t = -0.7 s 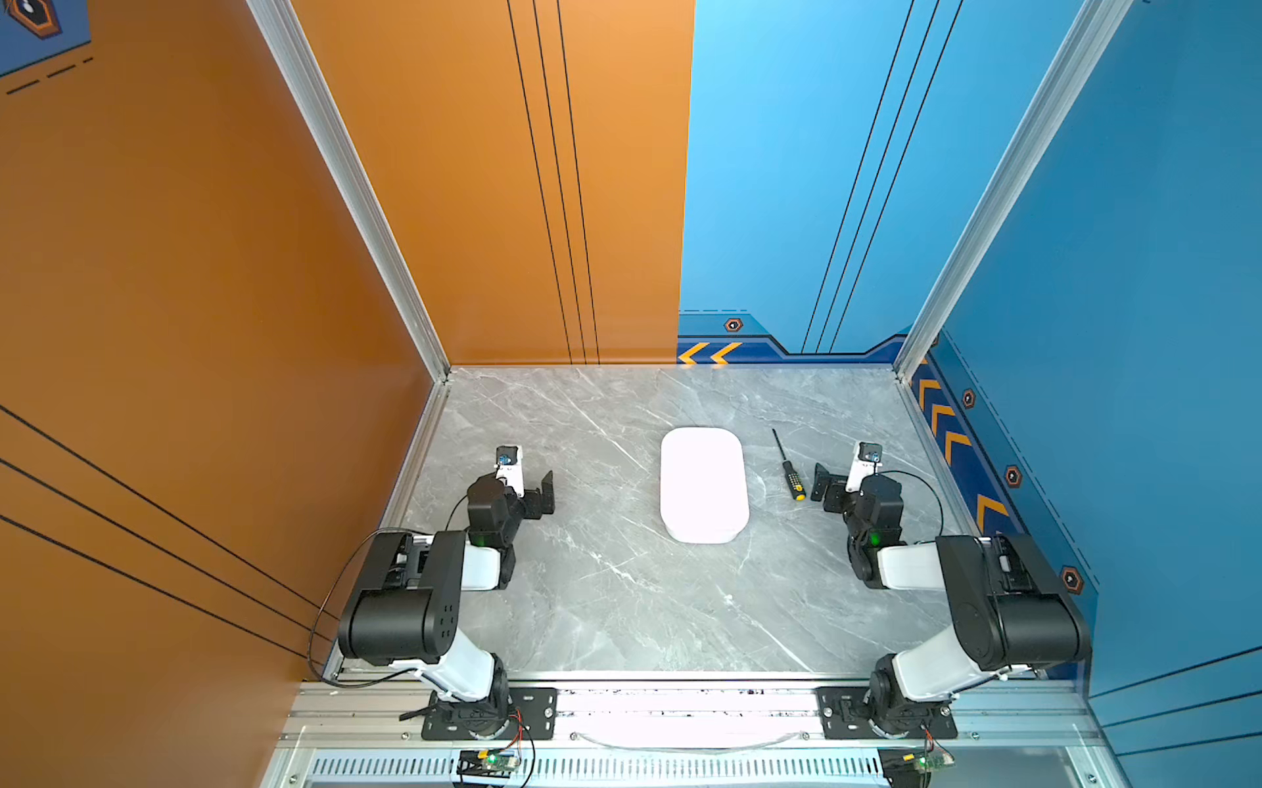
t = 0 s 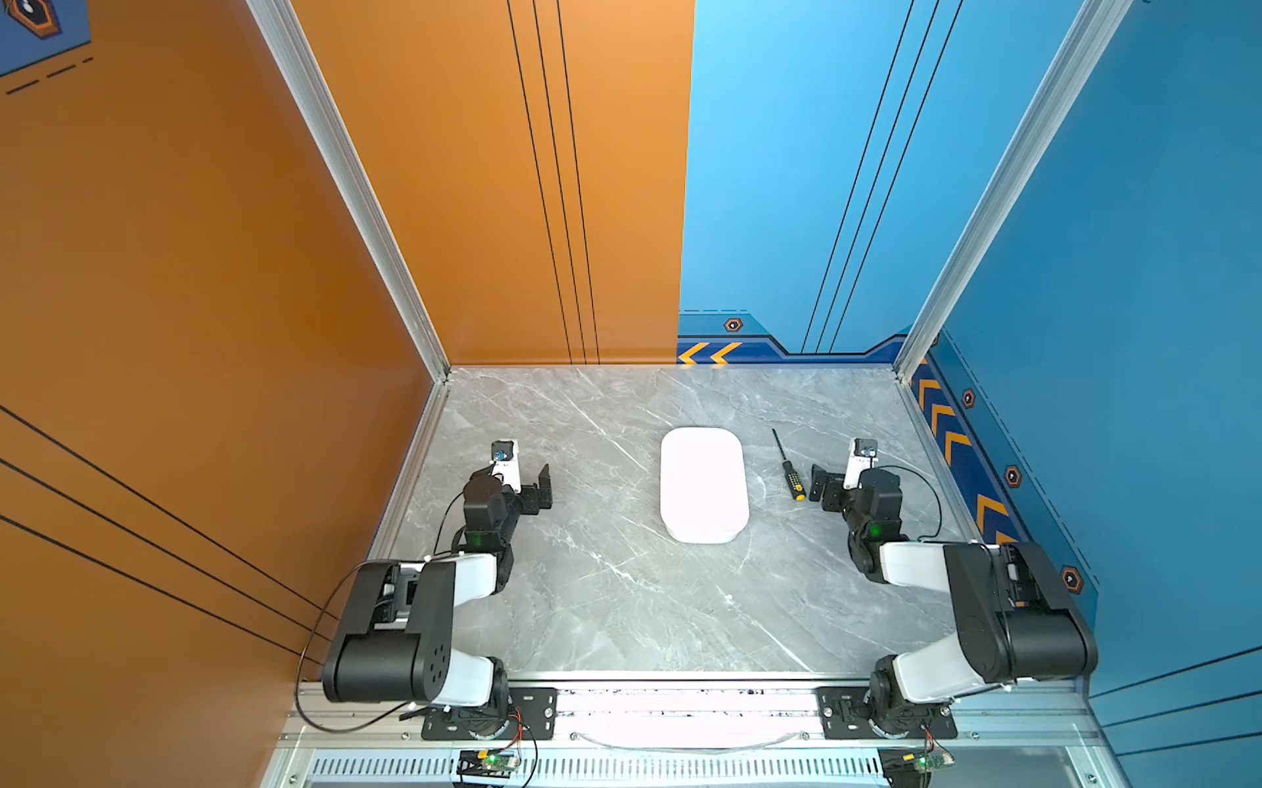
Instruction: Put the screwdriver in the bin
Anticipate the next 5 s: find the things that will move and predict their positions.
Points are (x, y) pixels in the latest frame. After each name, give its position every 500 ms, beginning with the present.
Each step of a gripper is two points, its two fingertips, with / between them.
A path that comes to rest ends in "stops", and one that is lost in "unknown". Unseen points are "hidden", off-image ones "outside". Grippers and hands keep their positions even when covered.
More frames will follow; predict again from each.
black and yellow screwdriver: (789, 469) (789, 469) (789, 469) (789, 469) (789, 469) (789, 470) (789, 471) (779, 428) (743, 451) (730, 460) (717, 470)
left gripper: (548, 494)/(546, 463) (590, 494)/(599, 464) (625, 499)/(640, 472) (642, 505)/(657, 483) (647, 505)/(661, 486) (648, 512)/(661, 493) (649, 518)/(661, 500) stops
right gripper: (810, 492)/(814, 463) (794, 485)/(795, 459) (780, 485)/(779, 462) (775, 491)/(775, 469) (779, 490)/(779, 470) (783, 489)/(783, 472) (787, 489)/(787, 475) (777, 463)/(775, 449) (741, 485)/(739, 471) (728, 493)/(726, 479) (714, 500)/(713, 487)

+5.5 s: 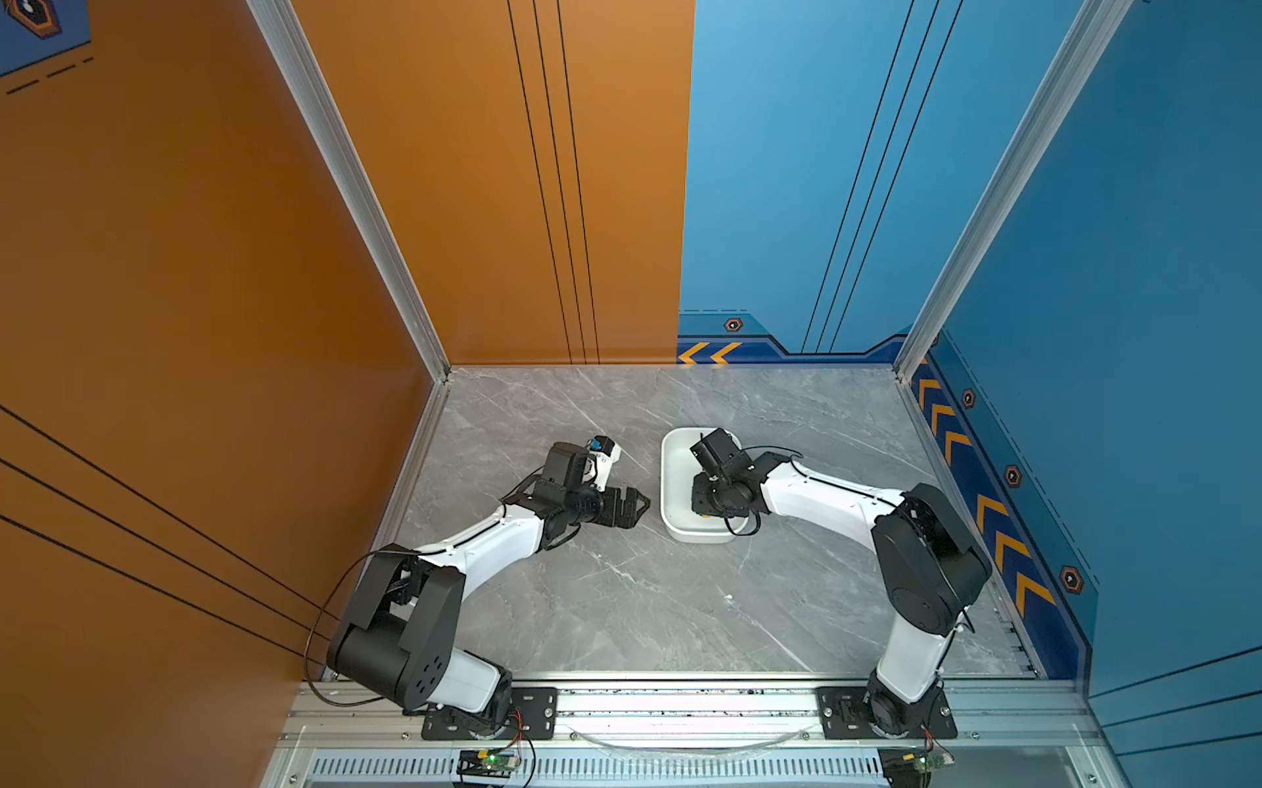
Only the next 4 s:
left gripper: (639, 520)/(651, 500) (636, 521)/(648, 503) (634, 523)/(645, 504) (633, 524)/(645, 504) (615, 514)/(626, 490) (593, 502)/(603, 473) (544, 506)/(542, 473) stops
right gripper: (700, 508)/(700, 494) (698, 512)/(698, 498) (696, 517)/(696, 503) (696, 520)/(696, 501) (743, 487)/(742, 465) (801, 445)/(799, 422) (810, 510)/(807, 481) (814, 514)/(808, 481) (810, 498)/(808, 465)

